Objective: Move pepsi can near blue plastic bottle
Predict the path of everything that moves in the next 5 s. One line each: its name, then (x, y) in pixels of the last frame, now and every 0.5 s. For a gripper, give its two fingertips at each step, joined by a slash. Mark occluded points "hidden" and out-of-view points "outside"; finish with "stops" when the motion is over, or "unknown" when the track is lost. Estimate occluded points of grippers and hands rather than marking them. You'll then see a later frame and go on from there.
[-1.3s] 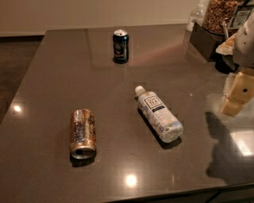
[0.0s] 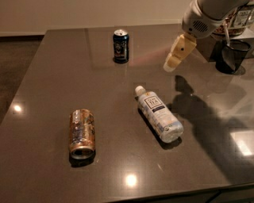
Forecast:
blue pepsi can: (121, 46) (121, 46) (121, 46) (121, 46) (121, 46) (121, 46) (121, 46) (123, 44) (125, 49) (126, 57) (127, 64)
robot gripper: (167, 69)/(175, 44) (152, 64)/(162, 40) (136, 58)/(149, 36) (124, 54)/(138, 33) (119, 52)/(133, 33) (113, 49)/(127, 32) (114, 47)/(124, 33) (117, 45)/(124, 36) (120, 50)/(125, 42) (123, 59)/(127, 50) (123, 67)/(128, 57)

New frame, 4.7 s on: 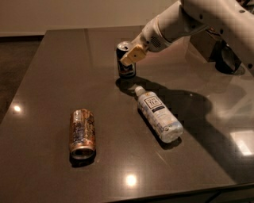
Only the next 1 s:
blue pepsi can: (126, 60) (128, 65) (132, 70)
robot gripper: (123, 63)/(127, 54) (125, 69)/(130, 59) (130, 73)/(134, 63)

